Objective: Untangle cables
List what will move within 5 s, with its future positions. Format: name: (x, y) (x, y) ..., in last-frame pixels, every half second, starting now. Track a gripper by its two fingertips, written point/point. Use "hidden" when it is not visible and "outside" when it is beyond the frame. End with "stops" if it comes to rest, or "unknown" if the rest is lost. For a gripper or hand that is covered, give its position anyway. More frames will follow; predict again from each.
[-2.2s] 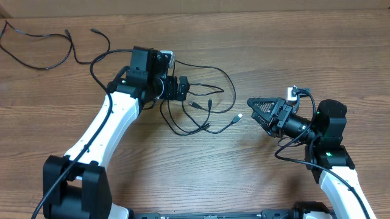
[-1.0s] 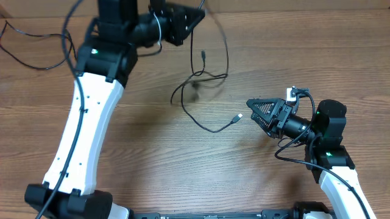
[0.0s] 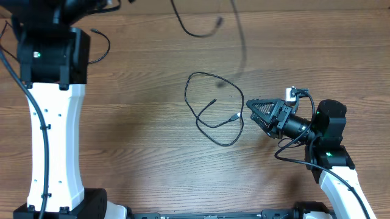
black USB cable: (210, 27) (200, 29) (189, 31) (155, 59) (122, 89) (108, 98) (95, 99) (92, 97) stops
robot's left gripper: outside outside outside (129, 14)/(129, 14) (71, 77)/(72, 77) (58, 86)/(58, 85) (35, 98)/(34, 95) (12, 102)/(11, 99) (21, 108)/(24, 79) (84, 87)/(106, 67) (109, 104)/(135, 94)

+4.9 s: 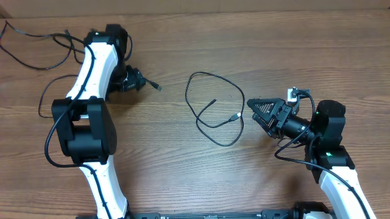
black USB cable: (94, 96) (92, 96) (91, 95) (69, 90) (56, 87) stops
robot's left gripper: (111, 101)/(137, 90) (95, 116)/(120, 104) (80, 117)/(103, 101) (49, 125)/(63, 102) (34, 122)/(39, 102) (26, 128)/(31, 102) (42, 122)/(54, 98) (41, 83)/(66, 66) (142, 73)/(169, 78) (181, 86)/(205, 97) (183, 94)/(206, 103)

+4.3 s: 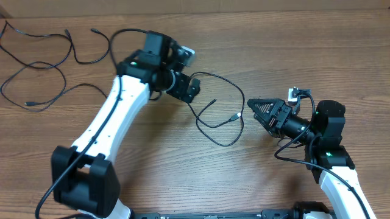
robot's left gripper: (174, 79)/(198, 90) (182, 95)/(205, 104) (185, 88)/(208, 98) (185, 80)/(209, 88) (182, 86)/(205, 93) (171, 84)/(197, 87) (172, 86)/(197, 89) (172, 84)/(198, 88) (173, 83)/(198, 87) (186, 85)/(186, 85) (183, 86)/(183, 86)

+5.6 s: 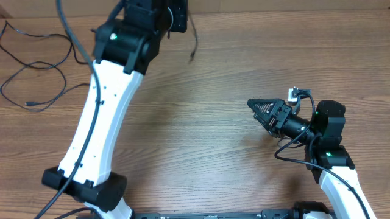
black cable with silver plug: (181, 27) (178, 40) (176, 69) (183, 79) (223, 109) (210, 96) (192, 91) (182, 100) (153, 115) (144, 117) (174, 108)
robot's left gripper: (174, 3)/(174, 3) (174, 13)/(174, 13) (175, 50)/(176, 50) (173, 88)/(173, 87) (208, 110)/(208, 109) (192, 97)/(192, 97) (175, 89)/(175, 89) (178, 86)/(178, 86) (138, 88)/(139, 88) (134, 99)/(135, 99) (162, 92)/(162, 92)

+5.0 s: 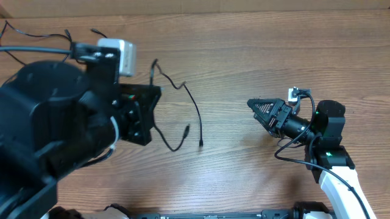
black cable with silver plug: (174, 108) (182, 116) (180, 108) (174, 106) (170, 106) (155, 109) (141, 111) (124, 116) (104, 122) (98, 125) (87, 125)
robot's left gripper: (162, 92)/(162, 92) (175, 90)/(175, 90) (174, 91)/(175, 91) (162, 85)/(162, 85) (156, 83)/(157, 83) (135, 76)/(135, 76) (114, 78)/(114, 78) (81, 89)/(81, 89) (47, 107)/(47, 107) (42, 123)/(43, 122) (24, 133)/(24, 133)

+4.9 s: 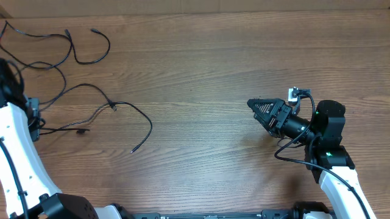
black cable with silver plug: (91, 124) (71, 129) (62, 130) (53, 132) (50, 133) (48, 134) stops
robot's left gripper: (29, 130)/(29, 130) (9, 148)/(9, 148) outside (19, 166)/(11, 144) (20, 172)/(23, 145) (40, 106)/(66, 82) (129, 80)/(161, 77) (145, 81)/(178, 82) stops

